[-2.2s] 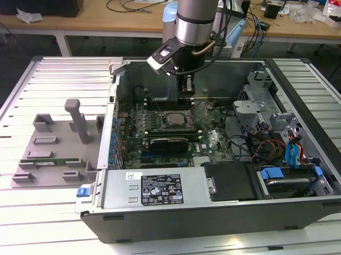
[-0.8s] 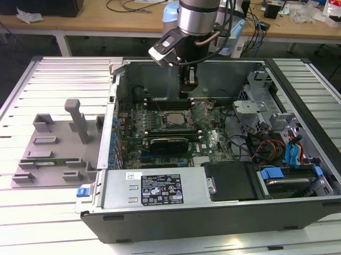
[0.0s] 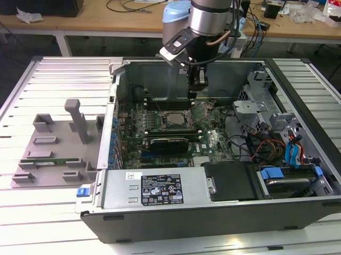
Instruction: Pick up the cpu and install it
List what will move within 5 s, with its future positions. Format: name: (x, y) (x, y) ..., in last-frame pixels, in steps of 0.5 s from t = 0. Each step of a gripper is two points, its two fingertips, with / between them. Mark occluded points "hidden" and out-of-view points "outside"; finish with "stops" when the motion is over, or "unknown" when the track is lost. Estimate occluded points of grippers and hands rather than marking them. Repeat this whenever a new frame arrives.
gripper: (191, 98)/(191, 98) (195, 98)/(195, 98) (201, 98)/(201, 98) (206, 98)/(206, 98) (208, 98)/(208, 98) (210, 99)/(210, 98) (212, 99)/(212, 99) (213, 101)/(213, 101) (213, 103)/(213, 103) (212, 106)/(212, 105) (211, 109)/(211, 109)

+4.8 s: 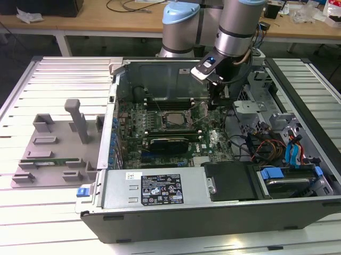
metal CPU socket retention bracket: (198, 113) (198, 112) (195, 111) (192, 110) (189, 110) (184, 113) (175, 120) stops
gripper: (211, 108)/(211, 108) (210, 109)/(210, 109) (205, 109)/(205, 109) (199, 109)/(199, 109) (196, 109)/(196, 109) (194, 109)/(194, 109) (191, 109)/(190, 109) (189, 109)/(189, 109) (186, 110)/(186, 109) (183, 110)/(183, 110) (180, 110)/(180, 110)

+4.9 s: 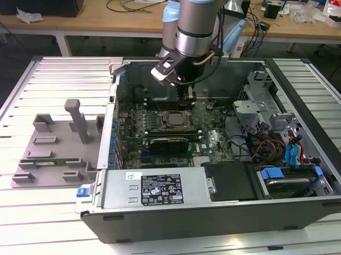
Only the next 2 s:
gripper: (181, 110)/(181, 110) (178, 110)/(178, 110) (176, 110)/(176, 110) (173, 113)/(173, 113) (171, 116)/(171, 116)

